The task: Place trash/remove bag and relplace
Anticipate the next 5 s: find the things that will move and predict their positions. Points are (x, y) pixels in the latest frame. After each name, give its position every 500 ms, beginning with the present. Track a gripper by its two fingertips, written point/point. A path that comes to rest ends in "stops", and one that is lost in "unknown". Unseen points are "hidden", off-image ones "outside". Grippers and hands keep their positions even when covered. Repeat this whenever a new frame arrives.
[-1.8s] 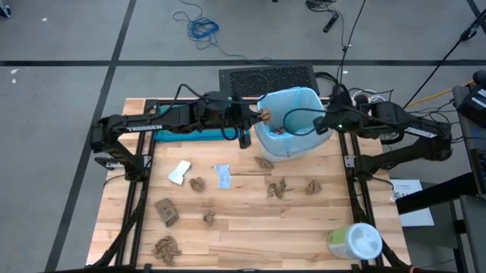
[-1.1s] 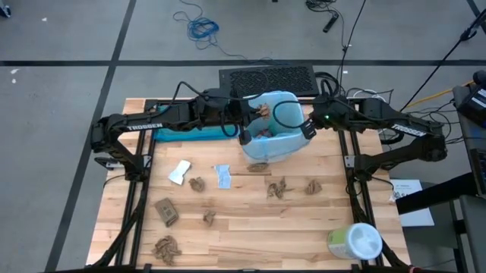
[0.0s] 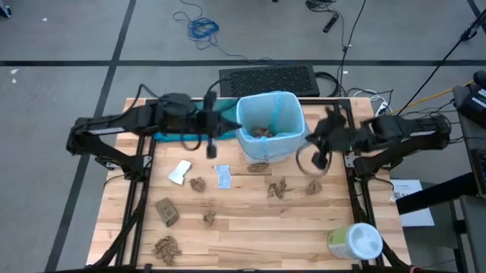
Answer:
crumpled brown paper: (313, 187) hidden hidden hidden (299, 184) (281, 156) (273, 121) (268, 132) stops
robot's left gripper: (241, 128)/(241, 129) (232, 154)/(232, 154) (225, 162)/(225, 162) (227, 164)/(227, 164) (227, 158)/(227, 158) (220, 161)/(220, 161) (212, 165)/(212, 165) (203, 176)/(203, 177) (182, 186)/(182, 186) (178, 184)/(179, 184) (183, 177)/(183, 177)
robot's right gripper: (305, 140)/(305, 140) (315, 171)/(315, 171) (314, 192)/(318, 187) (308, 192)/(316, 183) (307, 196)/(307, 195) (280, 168)/(280, 168) (277, 119)/(278, 118) (268, 126)/(274, 113) (267, 132)/(273, 116) stops

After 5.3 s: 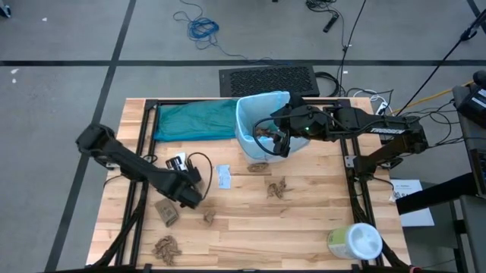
white paper scrap: (181, 165) (181, 165) (181, 164) (181, 163) (185, 157) (204, 140) (240, 132) (260, 133) (265, 135) stops
robot's left gripper: (188, 176)/(188, 176) (185, 175)/(187, 180) (181, 170)/(184, 176) (185, 169)/(185, 170) (191, 161)/(191, 161) (208, 138)/(208, 138) (236, 126)/(236, 126) (257, 118)/(258, 124) (228, 100)/(228, 101) (216, 133)/(216, 133) (217, 147)/(217, 147)
robot's right gripper: (265, 132)/(271, 116) (265, 132)/(271, 116) (265, 132)/(271, 117) (264, 136)/(270, 120) (264, 136)/(270, 120) (264, 133)/(270, 117) (268, 122)/(274, 109) (273, 120)/(280, 105) (283, 133)/(285, 126) (284, 174)/(284, 174) (285, 190)/(286, 188)

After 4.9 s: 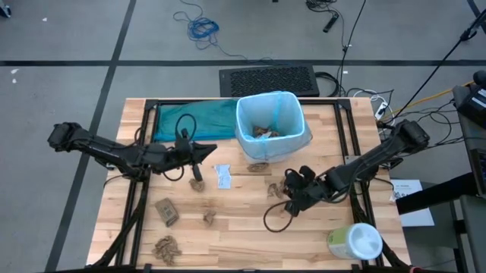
crumpled brown paper: (277, 188) (273, 187) (268, 186) (265, 175) (262, 121) (260, 129) stops
crumpled brown paper: (197, 184) (197, 184) (197, 184) (197, 184) (197, 184) hidden hidden hidden hidden hidden (258, 110)
robot's left gripper: (217, 147)/(217, 147) (219, 149)/(219, 149) (222, 151)/(222, 151) (222, 150)/(222, 150) (224, 157)/(224, 157) (214, 175)/(214, 180) (199, 179)/(200, 186) (197, 184)/(197, 190) (220, 170)/(220, 170) (243, 124)/(244, 125) (258, 110)/(259, 114)
robot's right gripper: (284, 192)/(284, 190) (277, 188)/(283, 179) (279, 192)/(280, 190) (259, 170)/(259, 169) (265, 118)/(267, 114) (259, 123)/(268, 106) (255, 129)/(263, 110) (255, 136)/(264, 115) (260, 133)/(269, 112) (264, 128)/(275, 107) (266, 125)/(276, 104)

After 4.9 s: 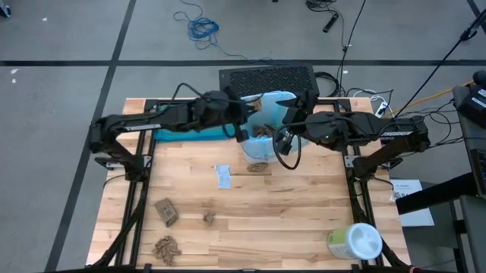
crumpled brown paper: (255, 105) (270, 131) stops
crumpled brown paper: (209, 218) (209, 218) (209, 218) (209, 218) (209, 218) (209, 218) hidden hidden hidden hidden (199, 214)
robot's left gripper: (256, 108)/(257, 111) (257, 104)/(259, 113) (212, 117)/(212, 118) (200, 144)/(200, 144) (187, 193)/(187, 193) (176, 208)/(176, 210) (170, 214)/(166, 219) (175, 213)/(171, 217) (175, 213)/(172, 218) (172, 214)/(169, 218) (169, 218)/(166, 223)
robot's right gripper: (265, 125)/(276, 104) (266, 126)/(277, 105) (269, 136)/(275, 120) (273, 160)/(274, 160) (270, 183)/(270, 183) (269, 183)/(269, 183) (269, 185)/(269, 185) (269, 185)/(269, 185) (269, 193)/(269, 193) stops

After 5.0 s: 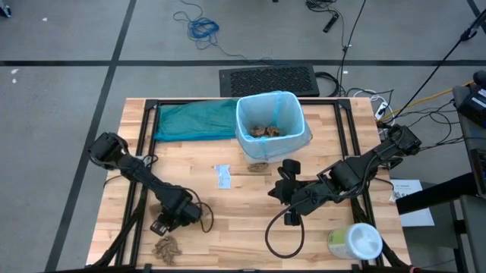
small cardboard box: (163, 212) (158, 218) (154, 210) (194, 199) (223, 179) (241, 157) (256, 134) (266, 129) stops
robot's left gripper: (169, 218)/(166, 223) (161, 218)/(161, 218) (163, 211)/(163, 211) (201, 198)/(201, 198) (232, 177)/(232, 177) (251, 130)/(251, 130) (271, 110)/(271, 110) (273, 109)/(273, 116) (227, 147)/(227, 147) (213, 176)/(213, 177) (190, 203)/(190, 203)

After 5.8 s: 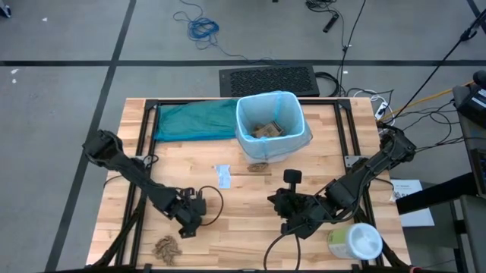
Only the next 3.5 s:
crumpled brown paper: hidden hidden (231, 161) (250, 122) (263, 128) stops
robot's left gripper: (197, 211)/(197, 220) (202, 210)/(202, 211) (233, 164)/(233, 164) (261, 120)/(261, 121) (262, 119)/(263, 126) (198, 181)/(198, 181) (166, 234)/(166, 234) (165, 250)/(165, 250)

